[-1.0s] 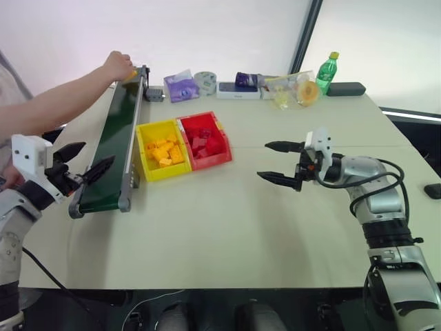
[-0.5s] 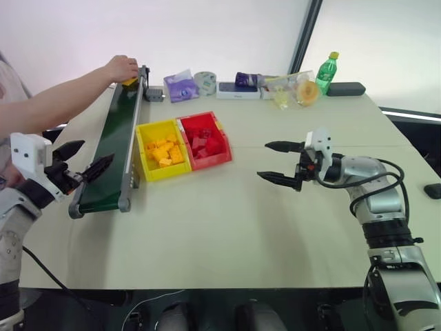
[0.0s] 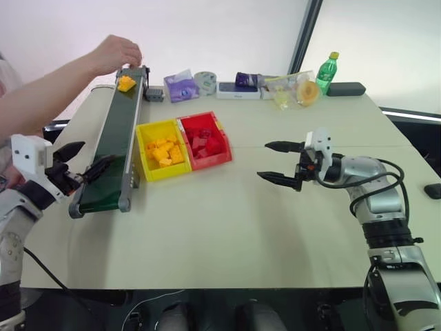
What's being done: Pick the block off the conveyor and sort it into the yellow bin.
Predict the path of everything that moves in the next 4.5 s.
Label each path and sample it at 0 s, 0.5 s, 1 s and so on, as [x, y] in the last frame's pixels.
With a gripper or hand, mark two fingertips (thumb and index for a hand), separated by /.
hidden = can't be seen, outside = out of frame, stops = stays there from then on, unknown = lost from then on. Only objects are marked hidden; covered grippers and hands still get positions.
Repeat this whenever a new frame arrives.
yellow toy block: [126, 83] [122, 94] [117, 104] [114, 117] [110, 129] [104, 144] [99, 161] [100, 150] [126, 138] [158, 136]
left gripper: [85, 142]/[115, 155] [78, 152]/[109, 163] [69, 163]/[101, 173] [64, 163]/[98, 173] [58, 164]/[95, 173] [70, 154]/[102, 164] [86, 157]/[108, 165] [92, 144]/[114, 150] [111, 133]/[135, 136] [133, 131]/[157, 128]
hand on the right: [130, 66]/[140, 63] [80, 100]/[87, 99] [37, 137]/[43, 144] [38, 138]/[45, 145] [38, 138]/[46, 145] [31, 141]/[39, 148] [33, 139]/[41, 146] [37, 138]/[44, 144] [41, 135]/[47, 143] [42, 135]/[48, 142]
hand on the left: [22, 172]/[23, 184] [25, 169]/[24, 182] [29, 164]/[26, 179] [30, 164]/[26, 180] [30, 164]/[27, 180] [26, 166]/[23, 182] [28, 165]/[24, 181] [30, 163]/[26, 180] stops

